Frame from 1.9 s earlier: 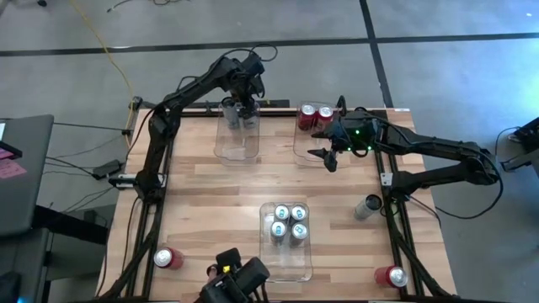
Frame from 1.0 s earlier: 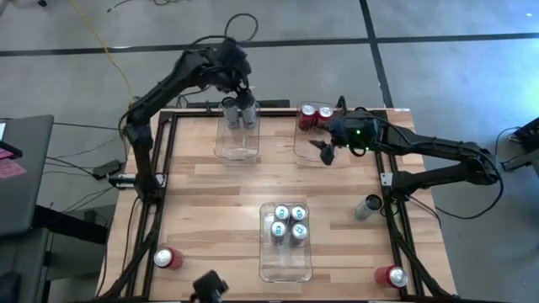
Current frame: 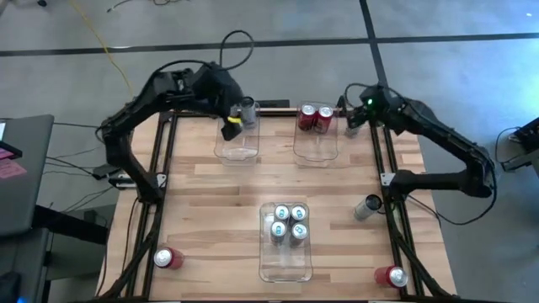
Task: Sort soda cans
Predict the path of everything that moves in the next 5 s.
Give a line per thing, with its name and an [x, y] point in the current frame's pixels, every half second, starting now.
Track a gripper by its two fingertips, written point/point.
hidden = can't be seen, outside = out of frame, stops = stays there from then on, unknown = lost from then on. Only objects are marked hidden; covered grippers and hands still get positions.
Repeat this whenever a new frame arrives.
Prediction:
slim silver can with black top: [355, 125] [355, 125] [355, 125] [355, 125] [355, 125] [354, 125] [354, 127] [334, 126] [308, 123] [276, 121] [253, 121]
robot's left gripper: [239, 104]/[246, 122] [224, 125]/[232, 140] [223, 133]/[231, 147] [224, 132]/[232, 147] [223, 132]/[231, 147] [223, 132]/[231, 147] [224, 132]/[231, 147] [228, 131]/[235, 147] [222, 124]/[230, 139] [217, 122]/[226, 137] [216, 124]/[225, 138]
robot's right gripper: [355, 111]/[370, 107] [353, 114]/[367, 110] [351, 113]/[367, 110] [349, 113]/[368, 110] [351, 113]/[370, 112] [347, 117]/[364, 115] [349, 121]/[362, 119] [335, 122]/[348, 116] [309, 119]/[321, 112] [275, 120]/[286, 111] [255, 118]/[263, 107]

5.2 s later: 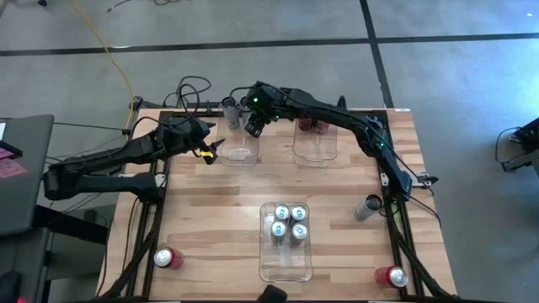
slim silver can with black top: [249, 121] [246, 127] [243, 131] stops
robot's left gripper: [216, 124]/[225, 139] [216, 124]/[225, 138] [216, 124]/[225, 138] [216, 124]/[225, 139] [218, 124]/[227, 138] [238, 119]/[247, 131] [234, 113]/[245, 123] [230, 113]/[242, 121] [233, 110]/[243, 123] [235, 142]/[242, 158] [226, 153]/[235, 169]
robot's right gripper: [252, 119]/[260, 108] [249, 126]/[256, 115] [248, 133]/[254, 122] [245, 133]/[253, 118] [248, 132]/[256, 116] [267, 125]/[276, 108] [275, 122]/[284, 104] [277, 115]/[287, 98] [284, 119]/[293, 101] [316, 144]/[324, 125] [350, 180]/[362, 164]

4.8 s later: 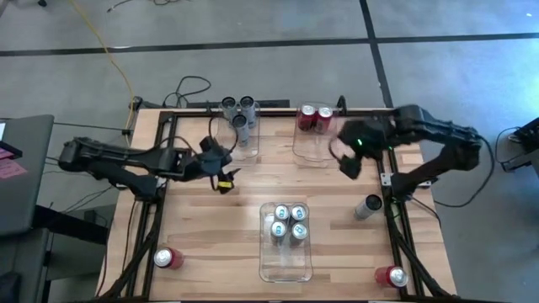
slim silver can with black top: [367, 207] [367, 207] [367, 207] [367, 207] [367, 207] [367, 207] hidden [344, 203] [305, 174] [286, 170] [266, 166]
robot's left gripper: [233, 152]/[241, 168] [222, 155]/[232, 170] [221, 153]/[232, 168] [222, 153]/[232, 168] [222, 153]/[232, 168] [222, 154]/[232, 169] [222, 154]/[233, 169] [229, 156]/[237, 173] [256, 156]/[258, 175] [272, 159]/[272, 178] [275, 160]/[273, 178]
robot's right gripper: [337, 163]/[346, 145] [359, 194]/[372, 180] [367, 209]/[382, 197] [367, 208]/[383, 196] [364, 211]/[380, 199] [363, 210]/[378, 199] [359, 209]/[370, 199] [348, 200]/[358, 190] [308, 173]/[314, 160] [281, 173]/[282, 158] [273, 174]/[273, 159]

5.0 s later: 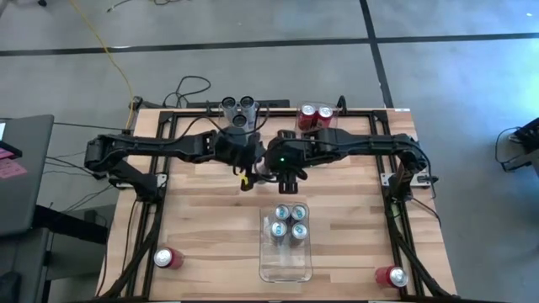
slim silver can with black top: [266, 166] [265, 166] [265, 158] [248, 146] [234, 139] [228, 135] [228, 134] [230, 132] stops
robot's left gripper: [275, 160]/[273, 178] [277, 160]/[275, 175] [276, 151]/[276, 166] [253, 135]/[256, 150] [236, 127]/[243, 139] [228, 123]/[236, 134] [220, 125]/[228, 136] [229, 122]/[237, 133] [226, 118]/[234, 127] stops
robot's right gripper: [273, 174]/[273, 159] [272, 173]/[271, 157] [271, 168]/[273, 147] [283, 151]/[289, 130] [282, 149]/[289, 129] [281, 151]/[288, 132] [279, 150]/[286, 130] [279, 149]/[286, 130] [280, 150]/[287, 131] [276, 153]/[283, 133] [276, 155]/[283, 135]

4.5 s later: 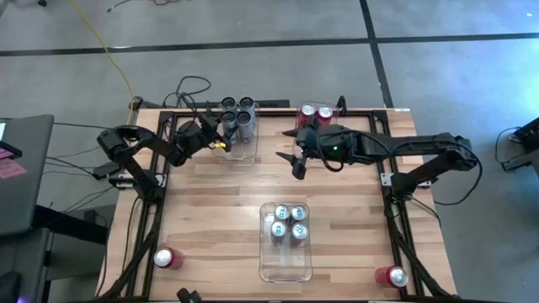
robot's left gripper: [229, 117]/[238, 127] [229, 117]/[238, 128] [222, 113]/[234, 126] [213, 117]/[225, 130] [212, 123]/[223, 137] [215, 127]/[224, 138] [220, 129]/[226, 136] [223, 128]/[229, 134] [215, 127]/[221, 133] [207, 135]/[211, 143] [213, 135]/[216, 145]
robot's right gripper: [276, 153]/[283, 134] [276, 155]/[283, 135] [276, 159]/[282, 139] [276, 159]/[282, 139] [278, 163]/[284, 143] [277, 164]/[283, 144] [277, 164]/[283, 144] [277, 164]/[283, 144] [284, 168]/[289, 149] [328, 174]/[338, 159] [358, 213]/[371, 201]

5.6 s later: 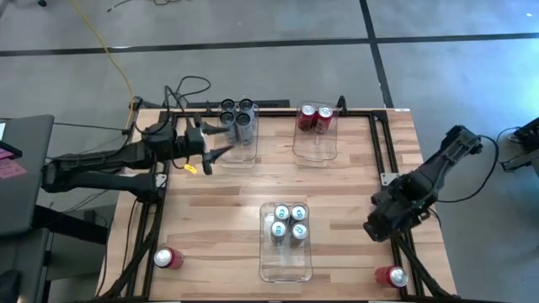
robot's left gripper: [231, 130]/[234, 146] [220, 118]/[226, 134] [220, 115]/[226, 131] [227, 114]/[233, 130] stops
robot's right gripper: [382, 240]/[402, 233] [381, 271]/[403, 268] [373, 292]/[395, 287] [379, 285]/[401, 281] [379, 285]/[401, 281] [374, 280]/[395, 276] [369, 270]/[390, 266] [353, 253]/[372, 248] [368, 261]/[389, 256] [368, 268]/[390, 256] [368, 272]/[388, 259]

